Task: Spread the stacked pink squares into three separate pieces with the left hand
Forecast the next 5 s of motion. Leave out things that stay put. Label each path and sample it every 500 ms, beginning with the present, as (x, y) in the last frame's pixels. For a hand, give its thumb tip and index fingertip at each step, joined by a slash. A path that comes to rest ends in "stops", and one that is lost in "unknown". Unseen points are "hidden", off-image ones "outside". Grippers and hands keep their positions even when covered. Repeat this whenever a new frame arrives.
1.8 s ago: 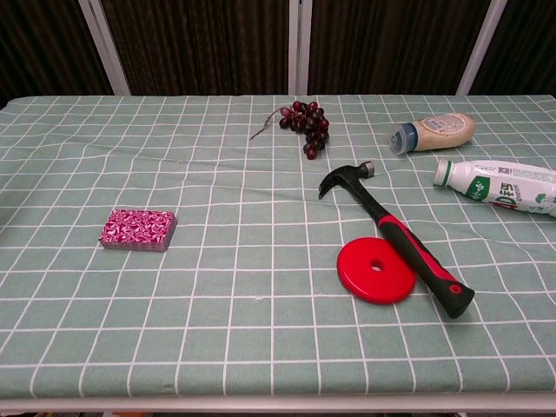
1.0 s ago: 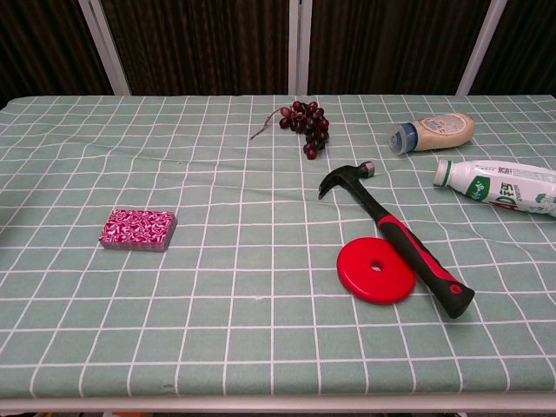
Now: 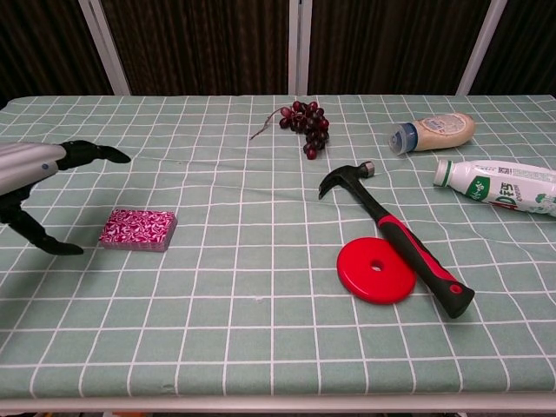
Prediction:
pink patterned square: (137, 227) (137, 227) (137, 227) (137, 227) (137, 227) (137, 227) (138, 226) (136, 218) (112, 184) (89, 185) (92, 195)
left robot hand: (83, 251)/(129, 161) (108, 255)/(145, 181) (129, 258)/(157, 199) (134, 256)/(155, 206) (135, 253)/(152, 208) (136, 248)/(147, 210) (137, 247)/(146, 210) (134, 238)/(143, 200) (110, 204)/(118, 169) (90, 203)/(95, 170) (84, 209)/(99, 159)

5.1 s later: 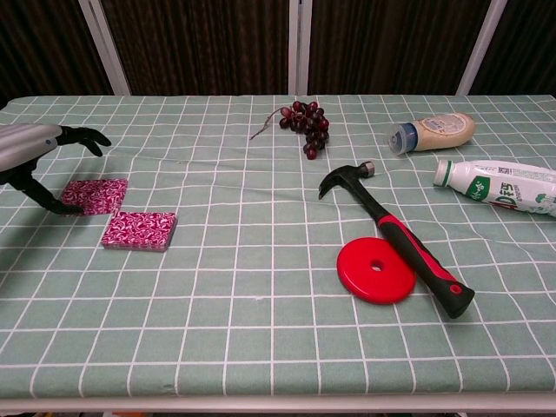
pink patterned square: (139, 229) (139, 229) (139, 229) (139, 229) (139, 229) (140, 228) (141, 226) (147, 215) (177, 197) (196, 189) (201, 189)
left robot hand: (83, 210)/(101, 155) (101, 213)/(122, 155) (125, 257)/(153, 198) (127, 255)/(147, 204) (129, 252)/(144, 210) (133, 248)/(144, 211) (135, 243)/(144, 209) (142, 232)/(150, 199) (173, 214)/(178, 182) (193, 203)/(195, 175) (186, 200)/(201, 147)

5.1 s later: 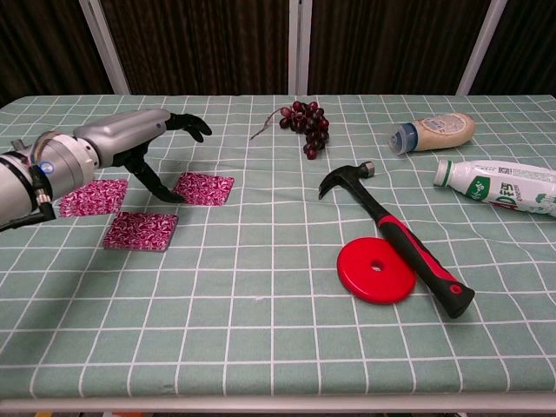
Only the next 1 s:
left robot hand: (185, 200)/(202, 142) (55, 210)/(88, 140) outside

